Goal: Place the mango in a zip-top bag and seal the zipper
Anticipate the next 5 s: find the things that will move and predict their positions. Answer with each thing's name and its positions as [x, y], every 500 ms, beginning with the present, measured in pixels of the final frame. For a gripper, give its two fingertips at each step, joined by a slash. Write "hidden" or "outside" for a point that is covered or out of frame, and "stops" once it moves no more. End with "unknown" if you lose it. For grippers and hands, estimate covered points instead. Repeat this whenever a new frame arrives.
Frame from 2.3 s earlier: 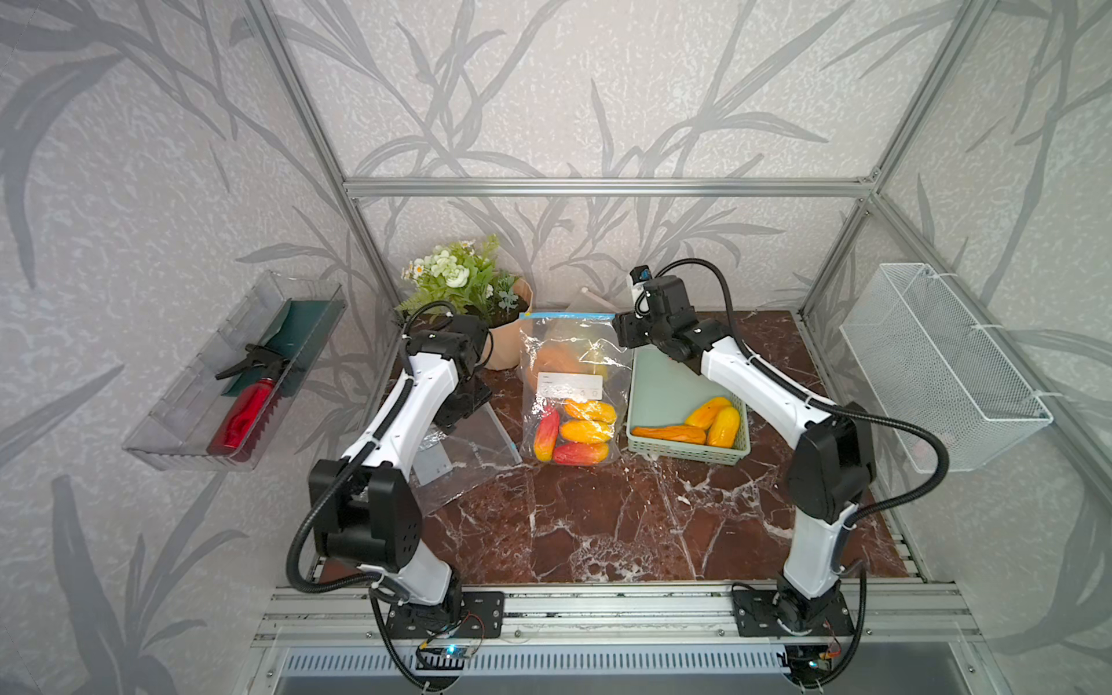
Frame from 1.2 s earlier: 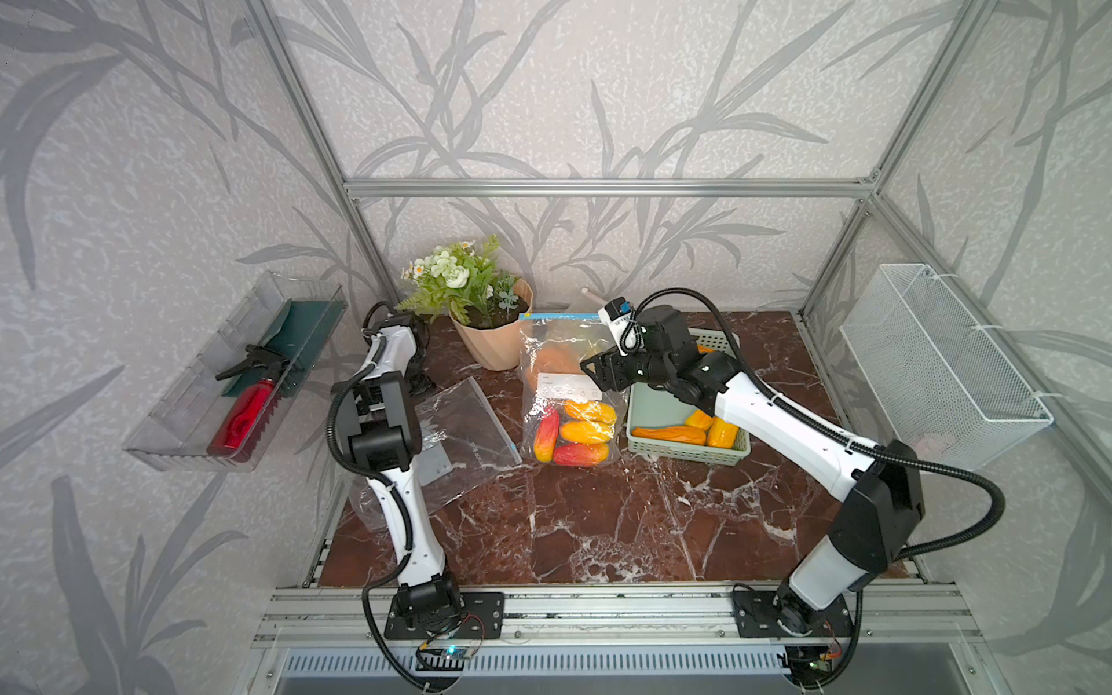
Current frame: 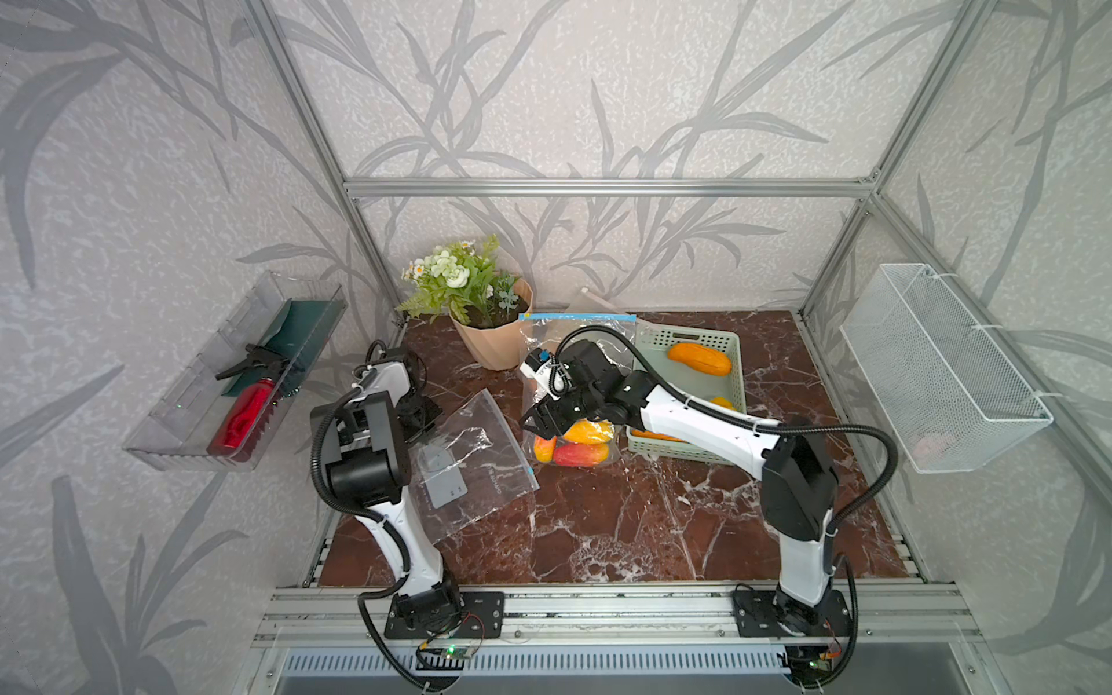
clear zip-top bag with white label: [455, 469] [445, 408] [480, 330] [527, 329] [557, 350] [560, 353] [562, 355] [565, 360] [567, 374] [565, 386] [564, 391]
robot's left gripper: [426, 442]/[427, 441] [408, 368]/[409, 368] [457, 286]/[457, 285] [512, 281]/[512, 280] [544, 301]/[544, 301] [547, 303]/[547, 303] [545, 305]/[547, 302] [561, 320]/[581, 310] [604, 354]/[621, 355] [605, 359]/[619, 363] [606, 356]/[608, 356]
robot's right gripper: [521, 423]/[540, 406] [531, 404]/[551, 389] [621, 322]/[643, 314] [637, 322]/[646, 315] [631, 340]/[639, 332] [623, 347]/[631, 338] [616, 342]/[617, 341] stops

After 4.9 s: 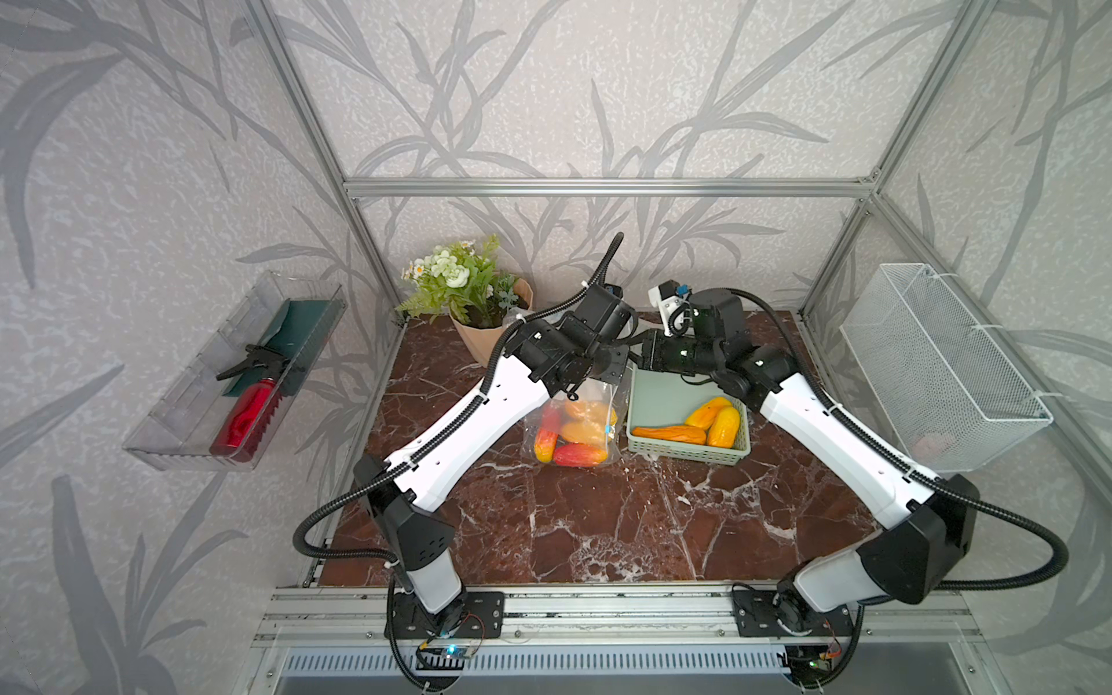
clear zip-top bag with white label: [565, 389] [555, 404] [543, 424] [547, 433] [551, 432] [551, 431] [551, 431] [551, 430] [552, 423] [554, 410] [554, 403]
small yellow mango: [707, 414] [707, 414] [707, 414] [707, 414] [707, 414] [706, 414] [705, 412] [701, 404] [674, 373] [632, 343] [597, 361]
robot's left gripper: [604, 355]/[612, 358] [585, 342]/[587, 343] [586, 377]/[586, 377] [597, 394]/[598, 394] [605, 390]/[606, 390] [602, 389]/[603, 389] [602, 389]/[603, 389] [603, 390]/[604, 390] [601, 378]/[601, 378] [595, 361]/[596, 361] [594, 352]/[595, 351]
robot's right gripper: [619, 348]/[619, 348] [618, 358]/[619, 358] [614, 387]/[615, 387] [623, 380]/[643, 379] [681, 402]/[705, 414] [693, 405]/[712, 422] [692, 404]/[714, 420] [702, 398]/[713, 407] [670, 342]/[681, 349] [623, 328]/[630, 333] [605, 344]/[613, 346]

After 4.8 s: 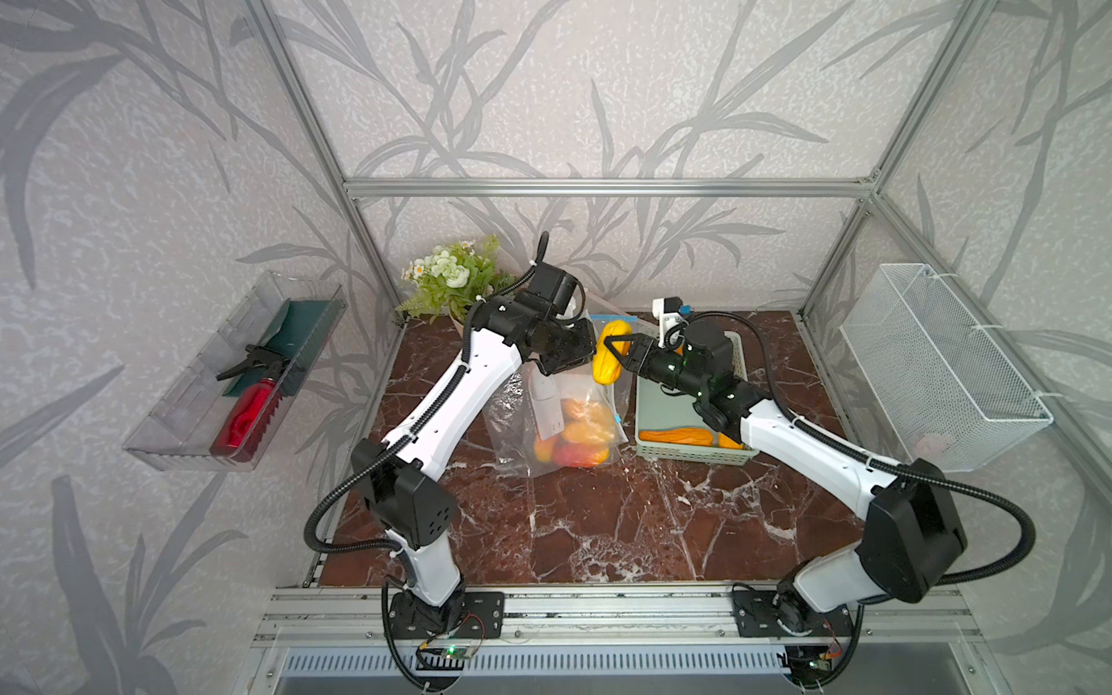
small yellow mango: [610, 351] [577, 377] [544, 403] [521, 420] [507, 431] stops
long orange mango: [676, 436] [676, 436] [676, 436] [676, 436] [676, 438] [675, 428] [654, 370] [625, 352] [591, 376] [554, 413] [544, 419]
robot's right gripper: [606, 341]/[613, 345] [590, 355]/[599, 355] [612, 355]/[637, 363] [681, 402]/[705, 426] [681, 416]/[702, 444] [685, 431]/[695, 446] [678, 324]/[689, 337] [626, 324]/[640, 330] [591, 346]/[614, 345] [672, 352]/[708, 363] [715, 423]/[749, 430]

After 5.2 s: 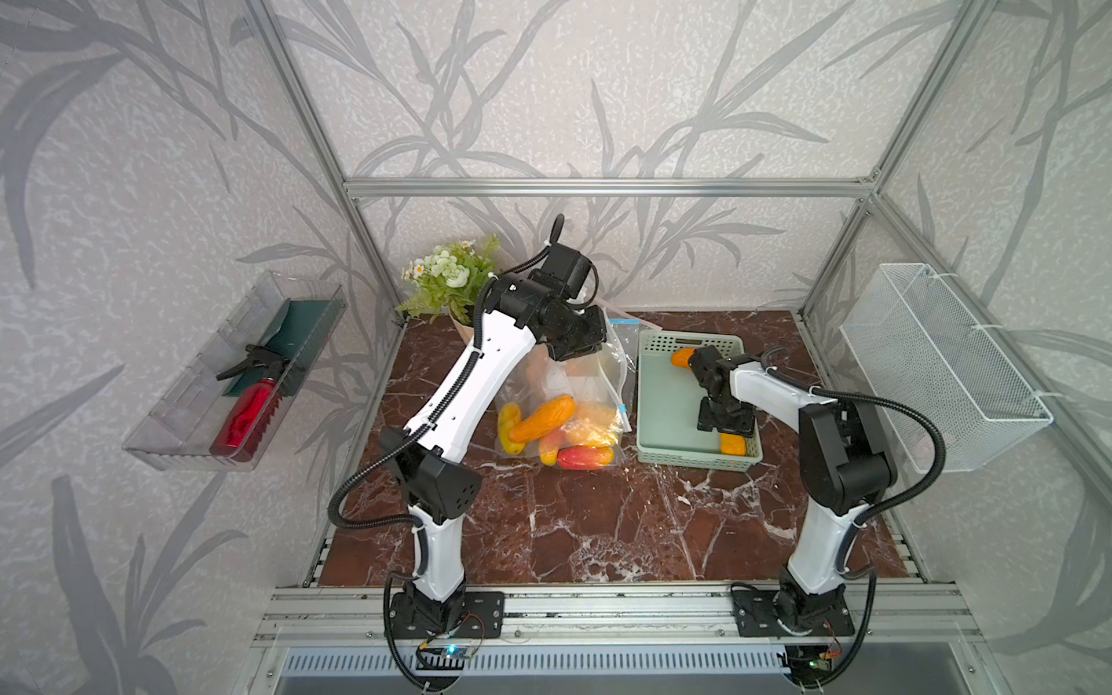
yellow-orange mango: [733, 436] [711, 422] [638, 348] [603, 375] [598, 384] [598, 384] [598, 384] [598, 384] [598, 384] [598, 381] [590, 389]
plump orange mango: [702, 363] [702, 363] hidden [702, 363] [702, 363] [702, 363] [702, 362] [701, 366] [699, 375] [667, 347] [632, 340]
robot's right gripper: [714, 429]/[745, 434] [708, 415]/[726, 419] [621, 326]/[634, 332] [605, 350]/[630, 357] [701, 347]/[737, 360] [701, 338]/[715, 369] [715, 353]/[719, 384] [709, 360]/[714, 386] [706, 370]/[714, 388] [674, 318]/[691, 336] [620, 310]/[635, 320]

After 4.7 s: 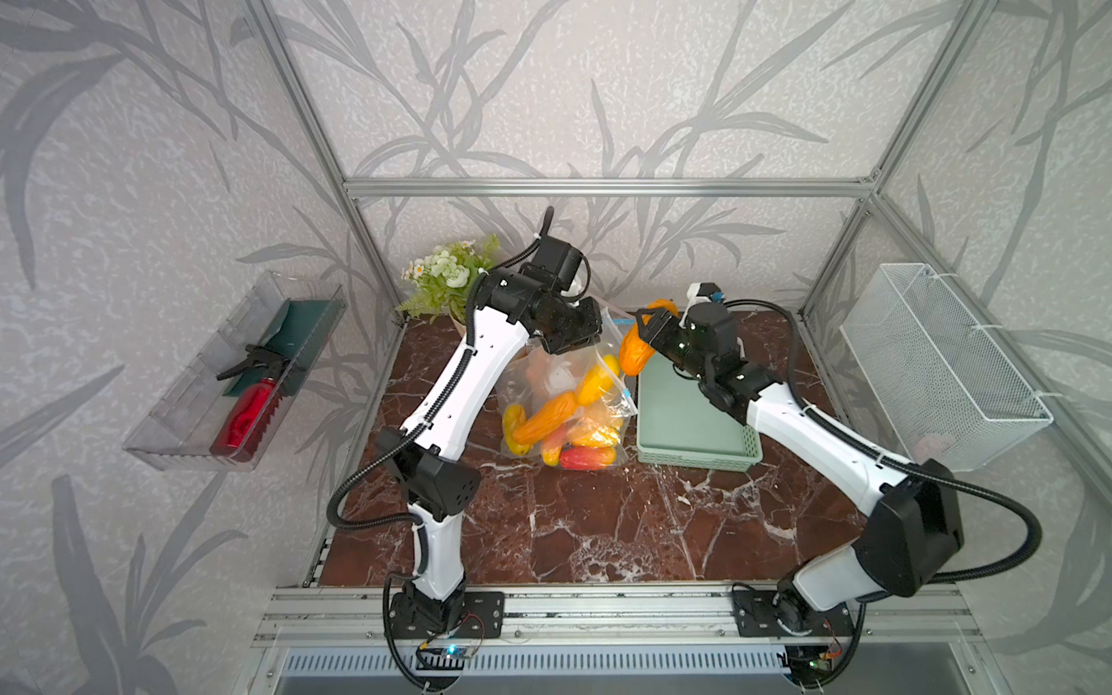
clear zip-top bag with white label: [563, 387] [563, 386] [562, 386] [560, 385] [559, 383] [558, 383] [537, 393] [521, 405] [524, 417] [528, 426] [533, 434]
small yellow mango: [516, 429] [516, 428] [515, 426] [515, 425] [521, 427] [529, 431] [531, 451] [527, 466] [531, 473] stops
long orange mango: [547, 419] [545, 416] [539, 413] [535, 411] [537, 413] [539, 417] [522, 433] [506, 444] [509, 449] stops
yellow-orange mango: [598, 379] [584, 399] [567, 408] [558, 408] [559, 408] [561, 408] [542, 418] [530, 430] [535, 440] [539, 445] [539, 450]
plump orange mango: [646, 337] [620, 343] [598, 374] [589, 393] [585, 390] [580, 384] [541, 396] [514, 410] [516, 419] [521, 424] [525, 424]
robot's left gripper: [600, 340]/[600, 340] [600, 339]/[601, 339] [599, 336]/[600, 335] [600, 333]/[601, 332] [600, 333]/[601, 332] [597, 331]/[598, 330] [518, 328]/[519, 327] [510, 366]/[516, 346] [536, 375]/[543, 349] [538, 363]/[552, 338] [562, 390]/[581, 369]
robot's right gripper: [640, 312]/[657, 324] [607, 315]/[623, 324] [600, 345]/[627, 353] [627, 397]/[648, 394] [615, 402]/[620, 401] [617, 395]/[618, 395] [563, 379]/[563, 379] [551, 398]/[552, 397] [550, 390]/[550, 389] [547, 398]/[548, 396] [563, 407]/[563, 405]

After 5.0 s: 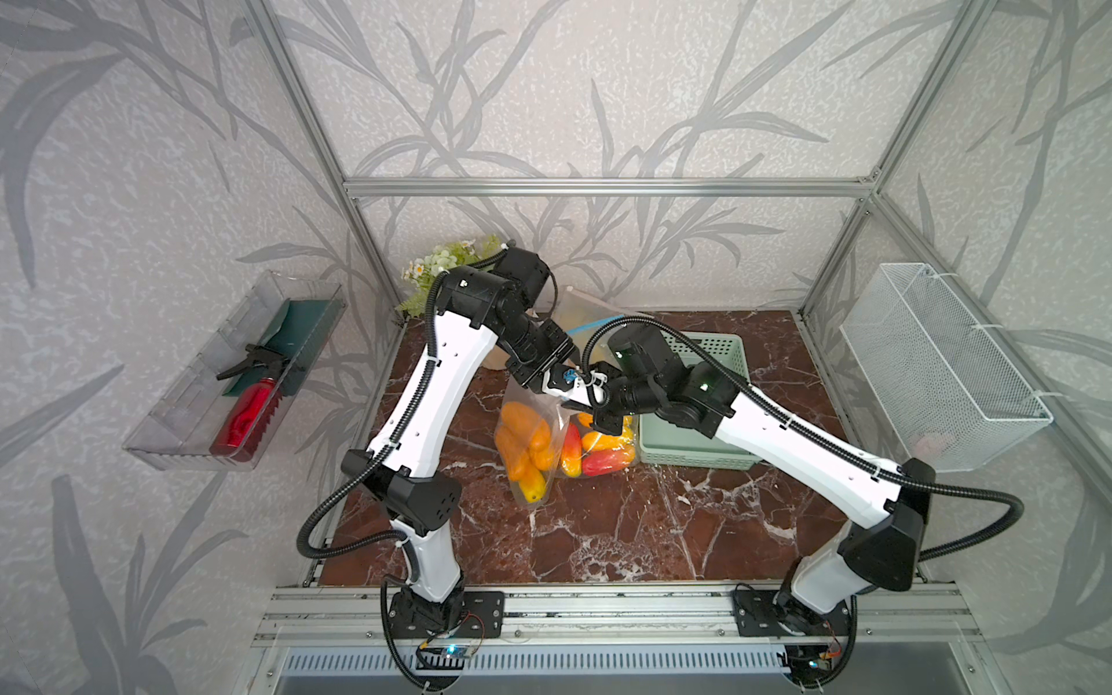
clear zip-top bag with white label: [533, 434] [535, 438] [535, 437] [534, 437] [533, 436] [536, 438] [543, 440] [550, 444] [545, 458] [539, 467] [539, 470]
small yellow mango: [530, 481] [535, 487] [535, 487] [535, 487] [535, 487] [535, 487] [540, 492] [553, 501] [569, 506] stops
long orange mango: [513, 452] [514, 459] [514, 459] [513, 460] [513, 460] [513, 460] [516, 467] [524, 478] [531, 497] [533, 506] [533, 508]
yellow-orange mango: [539, 450] [542, 455] [542, 455] [541, 455] [540, 455] [540, 455] [544, 460] [553, 466] [559, 474] stops
plump orange mango: [525, 424] [526, 431] [526, 430] [526, 430] [526, 429] [526, 429] [526, 435] [532, 444] [531, 463] [528, 473] [527, 475]
robot's left gripper: [562, 390]/[581, 369] [572, 387]/[578, 381] [572, 380]/[572, 380] [572, 380]/[573, 379] [570, 387]/[582, 372] [579, 388]/[585, 380] [587, 391]/[590, 388] [593, 393]/[596, 390] [583, 407]/[585, 403] [546, 437]/[551, 419] [539, 437]/[545, 415]
robot's right gripper: [563, 407]/[563, 405] [578, 405]/[578, 403] [585, 410]/[589, 397] [579, 403]/[580, 401] [582, 393]/[582, 392] [583, 392]/[584, 390] [592, 399]/[593, 398] [603, 400]/[604, 399] [600, 406]/[600, 405] [585, 408]/[585, 407] [569, 424]/[569, 422]

